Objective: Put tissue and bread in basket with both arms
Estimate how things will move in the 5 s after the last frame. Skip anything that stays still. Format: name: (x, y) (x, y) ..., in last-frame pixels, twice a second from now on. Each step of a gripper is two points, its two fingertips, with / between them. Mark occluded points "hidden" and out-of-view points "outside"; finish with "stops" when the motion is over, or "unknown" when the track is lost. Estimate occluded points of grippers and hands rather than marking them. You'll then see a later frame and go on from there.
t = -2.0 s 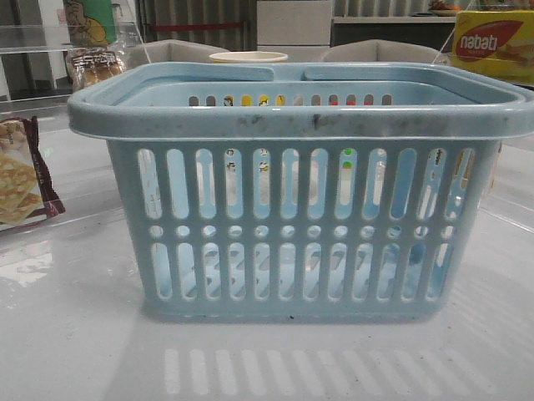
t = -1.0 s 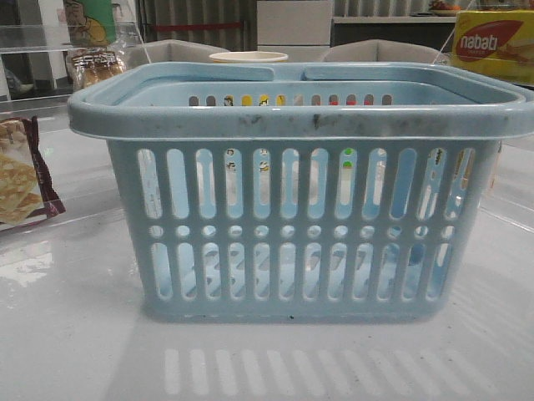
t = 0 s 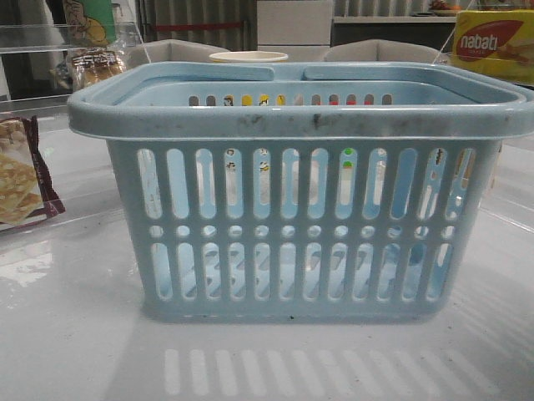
black tissue pack: hidden hidden hidden hidden hidden hidden hidden hidden (332, 23) (389, 248) (340, 251)

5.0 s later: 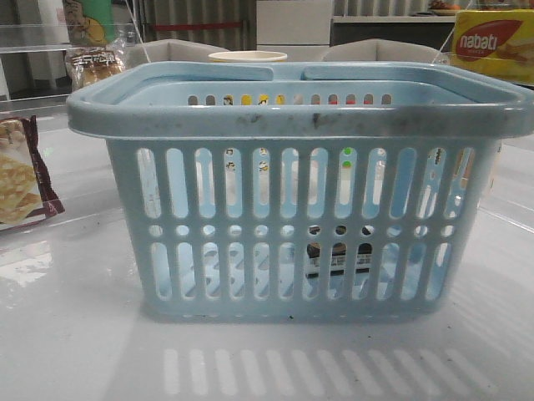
bread in clear wrapper: (98, 74) (98, 74) (98, 73) (99, 71) hidden (255, 194) (245, 215) (242, 222) stops
robot's left gripper: outside outside/(48, 42) (55, 71)/(96, 69) (84, 75)/(98, 74) outside outside outside outside outside outside outside

